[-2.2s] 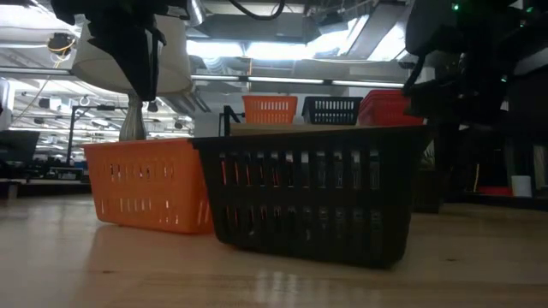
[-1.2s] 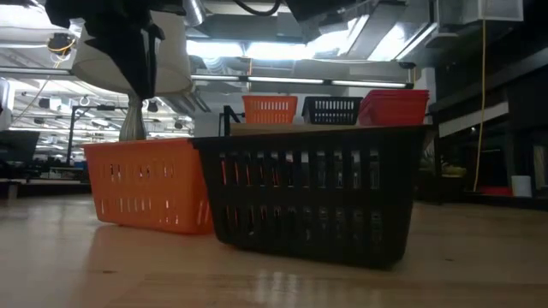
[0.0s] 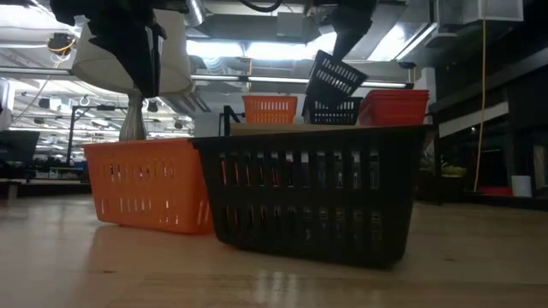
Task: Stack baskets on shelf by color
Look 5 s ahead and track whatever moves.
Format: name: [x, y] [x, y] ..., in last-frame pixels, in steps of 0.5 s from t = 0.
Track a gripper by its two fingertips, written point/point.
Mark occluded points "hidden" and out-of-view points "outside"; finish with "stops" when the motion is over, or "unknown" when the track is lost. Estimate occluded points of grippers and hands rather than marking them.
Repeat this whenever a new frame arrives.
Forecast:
black plastic basket: [335, 80] [336, 82] [337, 83] [337, 83] [339, 92] [340, 98] [340, 98] [334, 100] [333, 101] [333, 104] [333, 111]
robot's right gripper: [334, 64]/[334, 64] [335, 68]/[335, 68] [334, 68]/[335, 67] [334, 68]/[335, 67] [334, 69]/[337, 66] [339, 70]/[340, 71] [332, 93]/[334, 93] [315, 91]/[317, 90] [319, 77]/[320, 76] [337, 88]/[339, 80] [327, 73]/[328, 67]

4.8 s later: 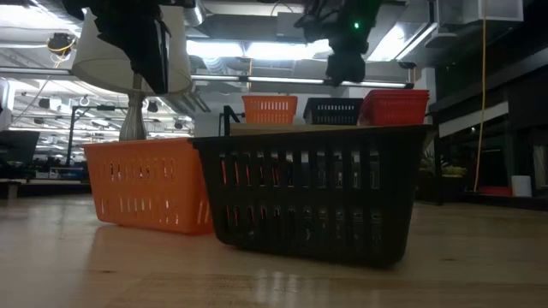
black plastic basket: [312, 195] [312, 195] [312, 195] [312, 195] [312, 195] [326, 190] [384, 169] hidden [321, 18] [329, 74] [342, 71]
robot's left gripper: [167, 92]/[165, 92] [167, 92]/[165, 92] [167, 92]/[164, 92] [167, 92]/[164, 92] [167, 92]/[165, 92] [171, 91]/[169, 91] [172, 90]/[170, 90] [174, 90]/[172, 90] [185, 90]/[183, 90] [190, 94]/[190, 94] [193, 97]/[194, 97]
robot's right gripper: [334, 86]/[335, 79] [314, 58]/[316, 62] [339, 54]/[339, 67] [331, 102]/[335, 112] [346, 150]/[350, 155] [354, 182]/[355, 183] [371, 83]/[371, 83] outside [343, 4]/[343, 4] [338, 57]/[338, 57] [352, 60]/[352, 61]

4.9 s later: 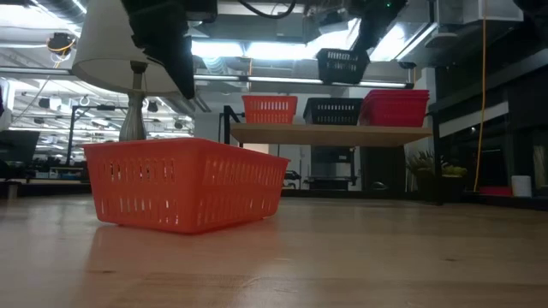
black plastic basket: [342, 67] [338, 86] [335, 98] [335, 104] stops
robot's right gripper: [352, 56]/[352, 56] [343, 78]/[343, 78] [338, 87]/[338, 88] [332, 85]/[331, 88] [329, 93]/[330, 94] [316, 111]/[318, 108] [312, 117]/[314, 115] [306, 120]/[308, 117] [303, 120]/[305, 118] [305, 119]/[307, 117] [343, 61]/[347, 65]

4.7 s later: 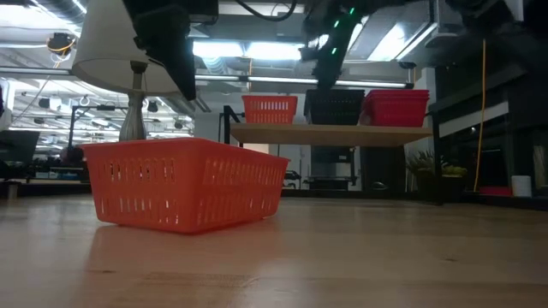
orange plastic basket: hidden hidden hidden hidden hidden [476, 194] [366, 189] [358, 188] stops
robot's left gripper: [194, 97]/[195, 98] [198, 96]/[199, 96] [198, 96]/[198, 96] [198, 96]/[198, 96] [198, 96]/[198, 96] [199, 95]/[199, 96] [202, 94]/[202, 95] [243, 82]/[243, 80] [260, 75]/[261, 73] [265, 75]/[266, 72] [296, 90]/[297, 85]
robot's right gripper: [317, 101]/[319, 99] [359, 18]/[361, 28] outside outside outside outside [330, 185]/[337, 183] [372, 51]/[374, 51] [409, 93]/[409, 98] [410, 79]/[404, 85] [430, 110]/[424, 114]

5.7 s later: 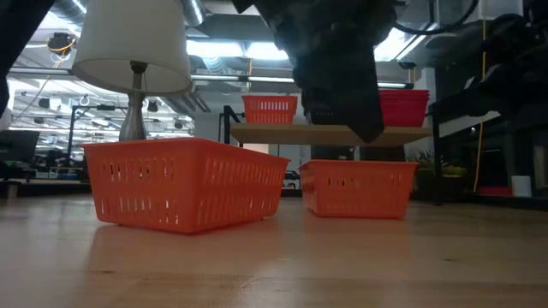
orange plastic basket: [358, 188] [355, 153] [352, 118] [295, 30] [271, 65] [271, 87] [272, 85] [274, 84] [271, 96] [270, 105] [271, 105]
robot's left gripper: [366, 138]/[371, 133] [339, 173]/[344, 175] [347, 111]/[347, 111] outside [263, 54]/[263, 54] [265, 73]/[265, 73] [270, 71]/[270, 71] [270, 71]/[270, 71] [269, 71]/[269, 72] [270, 82]/[269, 83] [232, 48]/[231, 43]

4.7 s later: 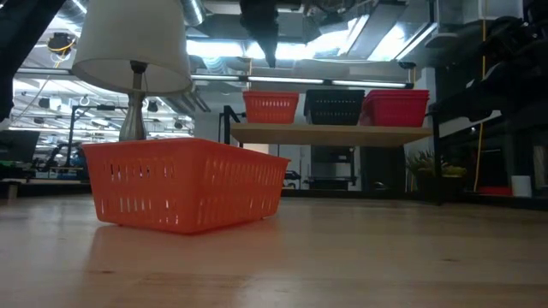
orange plastic basket: [186, 184] [186, 184] [186, 184] [180, 182] [175, 179] [240, 85] [272, 39] [269, 69] [271, 84] [272, 90] [271, 98]
robot's left gripper: [274, 65]/[274, 66] [194, 21]/[190, 14] [192, 54]/[179, 45] [158, 124]/[131, 120] [161, 180]/[142, 183] [231, 74]/[231, 74] [278, 1]/[278, 1] [270, 57]/[270, 57] [278, 81]/[278, 81] [279, 80]/[279, 80] [283, 72]/[283, 71]

